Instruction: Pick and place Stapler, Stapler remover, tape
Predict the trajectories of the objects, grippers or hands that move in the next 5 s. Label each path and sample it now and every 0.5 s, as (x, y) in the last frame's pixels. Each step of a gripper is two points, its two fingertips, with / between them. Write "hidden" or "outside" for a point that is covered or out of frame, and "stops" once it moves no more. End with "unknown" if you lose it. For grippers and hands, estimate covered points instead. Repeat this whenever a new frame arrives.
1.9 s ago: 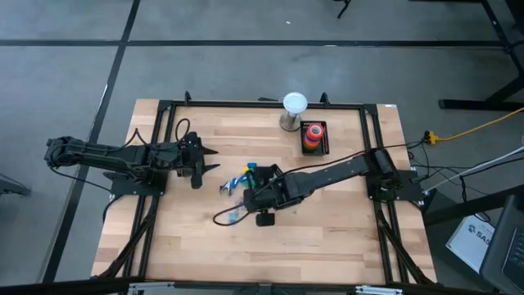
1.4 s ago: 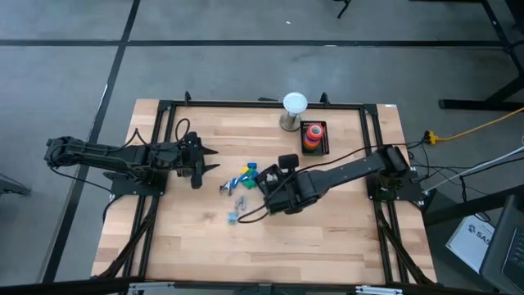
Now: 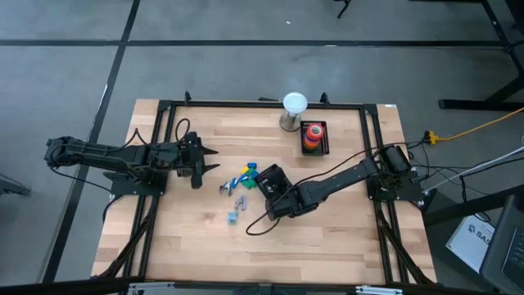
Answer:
robot's right gripper: (276, 187)/(275, 186) (274, 186)/(273, 182) (263, 193)/(263, 187) (247, 209)/(246, 203) (244, 217)/(242, 211) (249, 211)/(246, 206) (247, 209)/(244, 205) (247, 206)/(244, 203) (244, 209)/(244, 208) stops

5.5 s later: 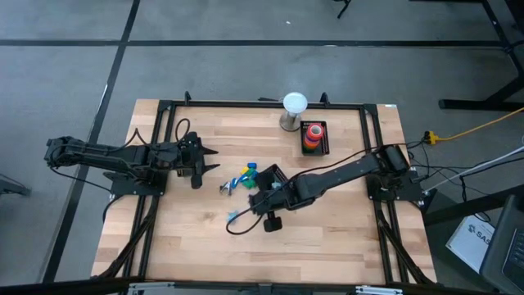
robot's right gripper: (255, 203)/(255, 203) (268, 197)/(268, 197) (274, 181)/(274, 181) (273, 178)/(273, 178) (267, 182)/(267, 181) (265, 183)/(268, 180) (252, 191)/(254, 184) (246, 193)/(248, 186) (237, 203)/(235, 197) (234, 196)/(230, 191) (233, 192)/(229, 187)

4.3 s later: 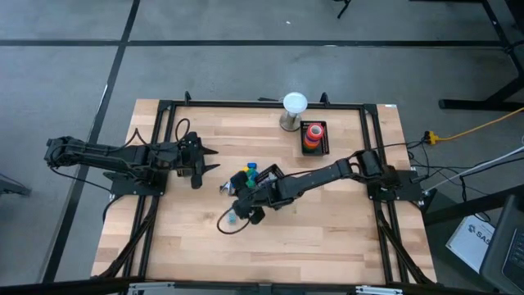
gray metal staple remover: (226, 188) (226, 188) (226, 188) (227, 189) (228, 191) (228, 199) (231, 206) hidden hidden hidden hidden
robot's right gripper: (234, 201)/(231, 195) (233, 193)/(229, 188) (233, 194)/(230, 188) (233, 194)/(230, 189) (231, 195)/(231, 194) (230, 203)/(230, 202) (233, 208)/(233, 208) (252, 201)/(252, 201) (266, 188)/(266, 187) (271, 185)/(271, 185) (274, 184)/(274, 184)

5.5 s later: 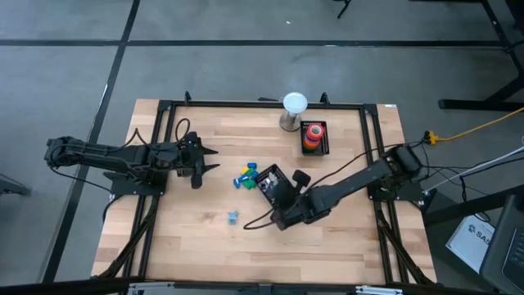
robot's right gripper: (279, 190)/(279, 190) (276, 191)/(277, 191) (276, 192)/(277, 189) (266, 197)/(268, 191) (250, 218)/(249, 212) (238, 229)/(236, 223) (235, 218)/(234, 212) (233, 218)/(232, 212) (233, 219)/(232, 214) (231, 222)/(230, 217) (230, 225)/(228, 216)

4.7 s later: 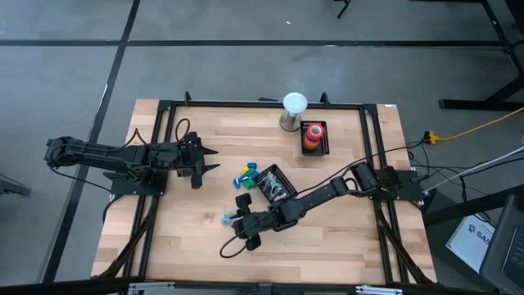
light blue staple remover: (228, 219) (228, 219) (227, 219) (226, 220) (227, 218) (243, 204) (260, 195) (269, 193) (271, 193) stops
robot's right gripper: (232, 225)/(230, 218) (229, 225)/(228, 217) (229, 222)/(228, 216) (227, 219)/(227, 217) (228, 217)/(228, 217) (242, 201)/(242, 201) (270, 188)/(270, 187) (273, 186)/(273, 185) (267, 186)/(269, 178) (248, 181)/(250, 173) (250, 179)/(252, 172)

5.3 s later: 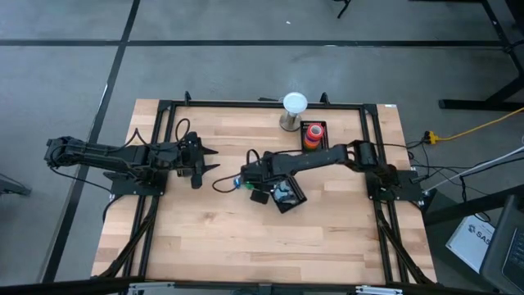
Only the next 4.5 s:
black mesh tray: (283, 190) (305, 198) (310, 200) (315, 201) stops
lavender staple remover: (280, 185) (301, 193) (307, 194) (312, 195) (316, 196) hidden (316, 196) stops
gray metal staple remover: (281, 190) (303, 198) (308, 200) (312, 201) (316, 202) hidden (316, 202) stops
light blue staple remover: (279, 195) (301, 202) (306, 204) (310, 205) (314, 206) hidden (314, 206) stops
robot's left gripper: (219, 153)/(220, 164) (219, 153)/(220, 164) (219, 153)/(220, 164) (219, 153)/(220, 164) (219, 153)/(220, 164) (219, 153)/(220, 164) (219, 153)/(221, 163) (219, 155)/(220, 165) (207, 151)/(211, 161) (196, 149)/(201, 158)
robot's right gripper: (259, 183)/(261, 176) (282, 190)/(284, 183) (297, 190)/(299, 183) (258, 180)/(260, 172) (256, 197)/(256, 189) (285, 204)/(284, 196) (303, 198)/(304, 190) stops

